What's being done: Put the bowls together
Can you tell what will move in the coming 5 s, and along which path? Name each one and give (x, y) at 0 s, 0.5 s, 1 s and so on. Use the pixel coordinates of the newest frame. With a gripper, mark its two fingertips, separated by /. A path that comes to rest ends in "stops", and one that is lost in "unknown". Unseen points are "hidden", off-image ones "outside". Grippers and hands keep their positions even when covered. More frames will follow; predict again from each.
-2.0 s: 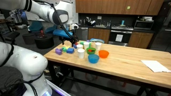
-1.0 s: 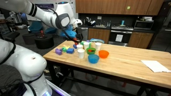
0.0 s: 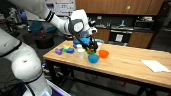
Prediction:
gripper: (95, 53)/(87, 51) (94, 55)/(86, 54) (95, 54)/(87, 54) (100, 53)/(90, 53) stops

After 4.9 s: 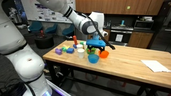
blue bowl: (94, 59) (94, 59) (94, 59) (94, 59) (94, 58) (93, 56) (92, 53) (92, 48) (93, 43) (93, 40) (94, 38)
gripper: (100, 54)/(91, 52) (96, 56)/(88, 55) (93, 58)/(86, 57) (94, 60)/(87, 59) (94, 61)/(90, 61) (90, 58)/(89, 58) (87, 52)/(87, 52) (89, 46)/(88, 46) (89, 41)/(89, 41) (89, 39)/(89, 39) (90, 37)/(89, 37)

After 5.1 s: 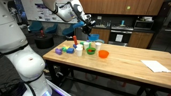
blue bowl: (94, 37) (96, 39) (96, 41) (96, 40) (97, 39) (100, 40) (103, 41) (104, 45) (104, 48) (104, 50) (104, 51)
gripper: (90, 37)/(90, 37) (92, 40)/(92, 40) (92, 41)/(92, 41) (92, 40)/(92, 40) (93, 39)/(92, 39) (96, 40)/(96, 40) (99, 42)/(99, 42) (100, 45)/(100, 45) (99, 49)/(99, 49) (99, 50)/(98, 51) (99, 51)/(99, 51)

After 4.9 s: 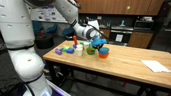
gripper: (99, 51)/(99, 51) (101, 51)/(97, 52) (103, 50)/(95, 52) (98, 52)/(90, 53) (93, 53)/(85, 53) (92, 53)/(85, 53) (87, 55)/(80, 54) (88, 50)/(81, 48) (87, 47)/(81, 44) (88, 47)/(82, 44) (91, 48)/(86, 45)

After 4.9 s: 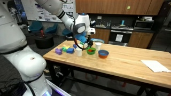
gripper: (90, 47)/(85, 44) (91, 49)/(87, 46) (92, 50)/(88, 47) (93, 52)/(90, 48) (94, 54)/(90, 50) (94, 54)/(90, 50) (93, 54)/(91, 52) stops

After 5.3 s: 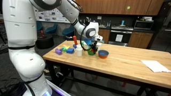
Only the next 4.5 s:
green bowl: (92, 51) (92, 50) (91, 51) (92, 49) (93, 47) (95, 44) (98, 45) (100, 47) (101, 49) (102, 50)
red toy strawberry: (92, 50) (93, 49) (92, 49) (93, 48) (94, 46) (96, 43) (99, 44) (101, 45) (103, 48) (103, 49)
gripper: (95, 54)/(93, 52) (95, 52)/(93, 50) (95, 53)/(92, 51) (95, 52)/(93, 50) (96, 48)/(94, 45) (98, 47)/(96, 44) (101, 47)/(99, 45) (103, 49)/(101, 47) (105, 52)/(103, 49) (104, 54)/(103, 51)

